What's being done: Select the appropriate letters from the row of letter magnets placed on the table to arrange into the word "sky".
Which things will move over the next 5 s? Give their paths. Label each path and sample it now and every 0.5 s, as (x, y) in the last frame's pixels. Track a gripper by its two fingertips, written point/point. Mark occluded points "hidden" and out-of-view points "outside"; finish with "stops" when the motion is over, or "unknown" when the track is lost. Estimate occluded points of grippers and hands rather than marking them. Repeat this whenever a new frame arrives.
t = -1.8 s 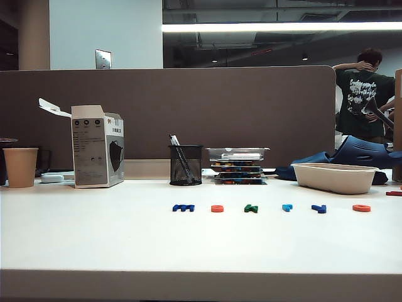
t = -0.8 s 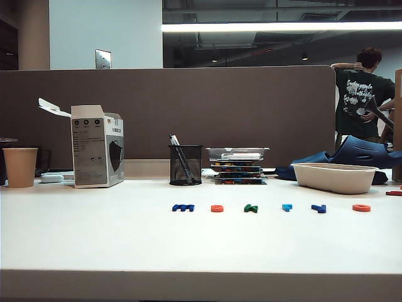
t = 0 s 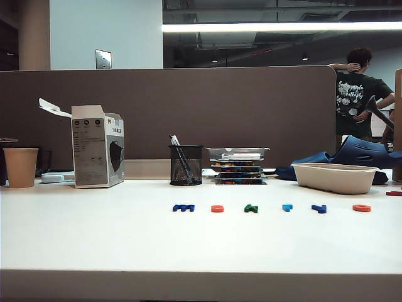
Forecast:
robot's right gripper: outside outside outside outside outside outside outside (274, 56)/(275, 56) (217, 151)/(237, 154) (208, 180)/(233, 184) (200, 194)/(225, 198)

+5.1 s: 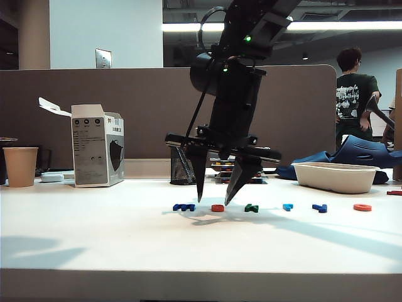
orange letter s magnet: (217, 208) (217, 208) (217, 208) (217, 208) (218, 208) (219, 208) (221, 210) (216, 219) (215, 224) (216, 228) (217, 230)
robot's right gripper: (201, 198)/(226, 201) (205, 204)/(230, 206) (205, 206)/(229, 208) (203, 209)/(226, 210) (211, 209)/(223, 210) (212, 209)/(222, 210) (216, 213)/(226, 213) (215, 223)/(226, 222) (204, 230)/(216, 229) (211, 234)/(224, 232) (209, 235)/(227, 232)

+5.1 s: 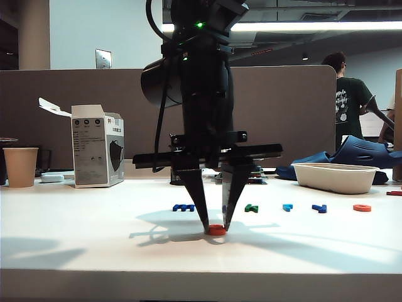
orange letter s magnet: (217, 230) (223, 229) stops
green letter k magnet: (251, 208) (251, 208) (251, 208) (251, 208) (249, 208) (249, 208) (248, 208) (250, 209) (254, 214) (258, 223) (265, 230)
robot's right gripper: (209, 235)/(227, 232) (212, 229)/(231, 226) (208, 185)/(232, 184) (241, 168)/(266, 168) (233, 204)/(258, 207) (230, 204)/(254, 208) (239, 209)/(254, 210) (243, 211)/(253, 211) (245, 217)/(256, 217) (254, 223)/(266, 221) (248, 228)/(261, 226)

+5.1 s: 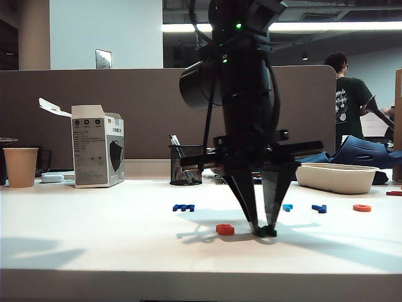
robot's right gripper: (256, 234)/(269, 231) (260, 235)/(273, 233) (260, 235)/(273, 233) (254, 231)/(279, 228) (251, 221)/(276, 218) (257, 179)/(278, 177) (303, 178)/(321, 175) (304, 185)/(318, 184) (307, 202)/(320, 200) (307, 205)/(319, 203) (308, 209)/(320, 206)

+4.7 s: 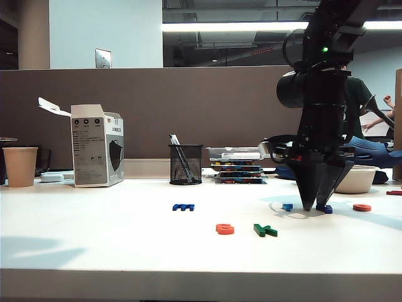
blue letter y magnet: (325, 209) (325, 209) (327, 209) (331, 210) (334, 210) (337, 212) (333, 206) (319, 203) (309, 210) (293, 213) (301, 225)
robot's right gripper: (308, 209)/(320, 206) (308, 209)/(320, 206) (314, 210)/(325, 208) (324, 210)/(331, 208) (327, 209)/(329, 208) (329, 211)/(330, 211) (323, 202)/(325, 202) (309, 197)/(310, 197) (300, 208)/(302, 208) (281, 210)/(283, 210) (296, 228)/(297, 228)

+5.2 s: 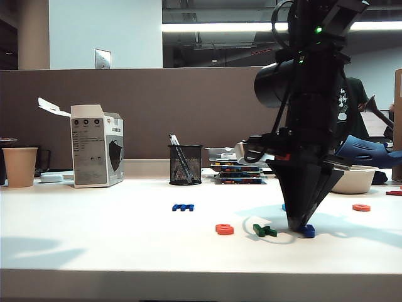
robot's right gripper: (294, 228)/(295, 228) (288, 226)/(296, 226) (274, 172)/(281, 173) (332, 25)/(333, 25) outside outside outside outside outside outside outside

